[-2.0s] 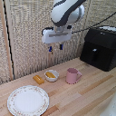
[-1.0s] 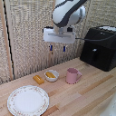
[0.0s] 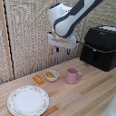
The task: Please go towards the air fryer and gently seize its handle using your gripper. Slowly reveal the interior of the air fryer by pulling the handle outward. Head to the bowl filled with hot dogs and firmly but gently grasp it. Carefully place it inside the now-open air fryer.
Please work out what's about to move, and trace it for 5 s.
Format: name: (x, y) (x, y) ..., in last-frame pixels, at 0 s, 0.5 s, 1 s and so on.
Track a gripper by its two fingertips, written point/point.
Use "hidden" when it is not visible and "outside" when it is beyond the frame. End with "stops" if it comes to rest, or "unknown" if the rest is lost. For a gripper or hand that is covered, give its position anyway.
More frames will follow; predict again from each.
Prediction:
gripper: (68, 53)/(59, 51) (71, 53)/(62, 51) (75, 54)/(67, 51) (81, 50)/(73, 47) (89, 49)/(81, 47) (96, 52)/(88, 48) (98, 55)/(91, 51) (99, 57)/(91, 54) (95, 56)/(91, 55) (95, 57)/(91, 56) (93, 58)/(89, 57)

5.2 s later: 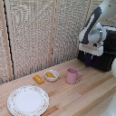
black air fryer basket: (95, 57) (94, 58) (94, 58) (93, 59) (93, 59) (92, 60) (91, 61) stops
gripper: (92, 59)/(88, 57) (90, 60)/(86, 59) (89, 61)/(85, 59) (88, 62)/(84, 60) (88, 62)/(84, 61) (86, 63)/(83, 62) (83, 64)/(80, 62) (83, 65)/(77, 63) (84, 61)/(75, 58) (81, 52)/(72, 50) (76, 52)/(66, 51)

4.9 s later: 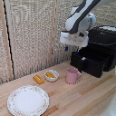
white bowl with hot dogs: (52, 76) (52, 76) (52, 76) (52, 76) (52, 76) (52, 76) (53, 75) (54, 74) (54, 68) (55, 59) (56, 50)
gripper: (77, 52)/(67, 50) (70, 54)/(60, 53) (65, 61)/(54, 62) (65, 66)/(55, 68) (66, 68)/(57, 71) (65, 71)/(56, 74) (65, 72)/(57, 75) (62, 73)/(60, 74) (60, 65)/(60, 66) (63, 55)/(62, 55) (64, 49)/(63, 49)

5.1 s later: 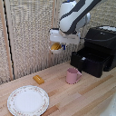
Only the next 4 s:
white bowl with hot dogs: (56, 48) (62, 42) (74, 39) (85, 41) (91, 48) (90, 57) (90, 59) (89, 59) (88, 60)
gripper: (64, 48)/(64, 48) (70, 43)/(69, 43) (82, 40)/(82, 40) (93, 42)/(93, 42) (99, 50)/(99, 50) (98, 58)/(98, 58) (96, 60)/(96, 60) (100, 59)/(95, 56) (105, 52)/(96, 48)

